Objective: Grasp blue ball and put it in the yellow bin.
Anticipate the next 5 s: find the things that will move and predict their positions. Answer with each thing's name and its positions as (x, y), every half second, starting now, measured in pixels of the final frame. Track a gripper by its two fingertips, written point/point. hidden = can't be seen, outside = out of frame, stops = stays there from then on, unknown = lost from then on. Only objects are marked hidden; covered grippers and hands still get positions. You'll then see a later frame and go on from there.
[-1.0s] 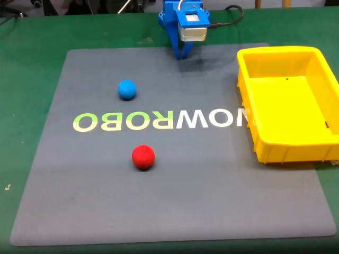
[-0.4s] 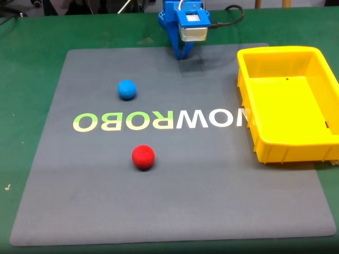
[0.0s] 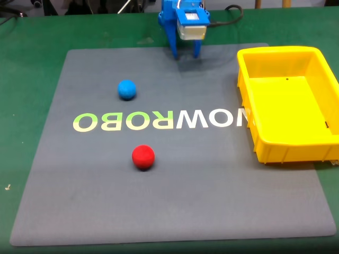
blue ball: (127, 89) (127, 89) (127, 89) (127, 89) (121, 89) (166, 73) (224, 53) (282, 34) (293, 58) (291, 93) (298, 103)
blue robot gripper: (176, 58)/(196, 57) (125, 52)/(159, 59) (108, 65)/(145, 73) (107, 81)/(143, 90) (111, 93)/(132, 97) (159, 81)/(175, 82) (218, 63)/(234, 62) (277, 45)/(292, 41) (283, 45)/(306, 34) (274, 48)/(308, 31) (240, 54)/(264, 42)

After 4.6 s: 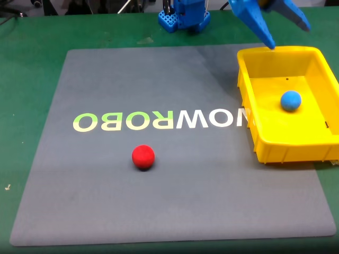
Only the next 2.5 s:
blue ball: (291, 101) (300, 103) (310, 106) stops
blue robot gripper: (273, 49)/(308, 31) (232, 55)/(253, 45) (191, 62)/(198, 60) (182, 62)/(186, 61) (180, 60)/(185, 60) (179, 59)/(183, 59)

